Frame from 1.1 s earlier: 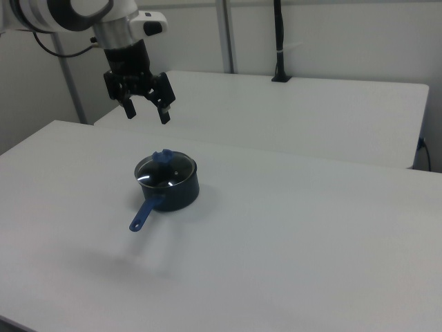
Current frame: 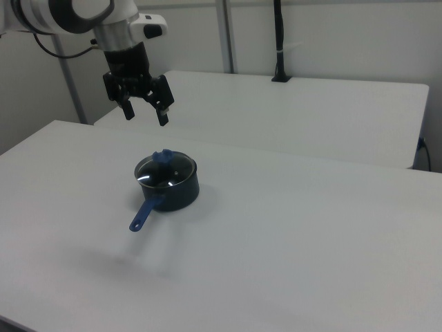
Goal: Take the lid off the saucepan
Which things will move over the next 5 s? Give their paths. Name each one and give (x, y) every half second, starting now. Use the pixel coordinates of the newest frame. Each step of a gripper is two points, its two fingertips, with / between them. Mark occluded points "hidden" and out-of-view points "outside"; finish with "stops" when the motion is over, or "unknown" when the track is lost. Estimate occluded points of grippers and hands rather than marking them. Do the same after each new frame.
glass lid with blue knob: (165, 168) (165, 168) (165, 168) (165, 168) (165, 168) (166, 162) (168, 156) (173, 180) (182, 227) (185, 259) (182, 271)
gripper: (164, 123)/(133, 118) (151, 131)/(126, 122) (154, 146)/(142, 132) (165, 157)/(155, 142) (171, 167)/(162, 154) (168, 165)/(163, 157) (171, 153)/(164, 146) (191, 157)/(175, 154) (196, 215)/(176, 211) (195, 260)/(175, 257) (197, 262)/(171, 258)

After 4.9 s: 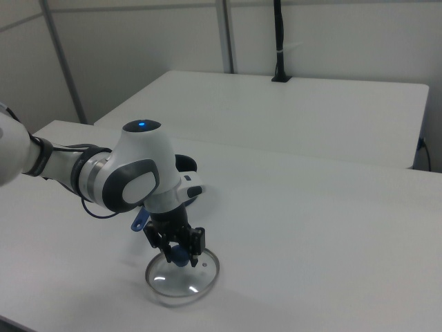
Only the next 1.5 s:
gripper: (195, 263)/(174, 260) (200, 244)/(168, 237) (160, 148)/(129, 140) (155, 132)/(123, 124)

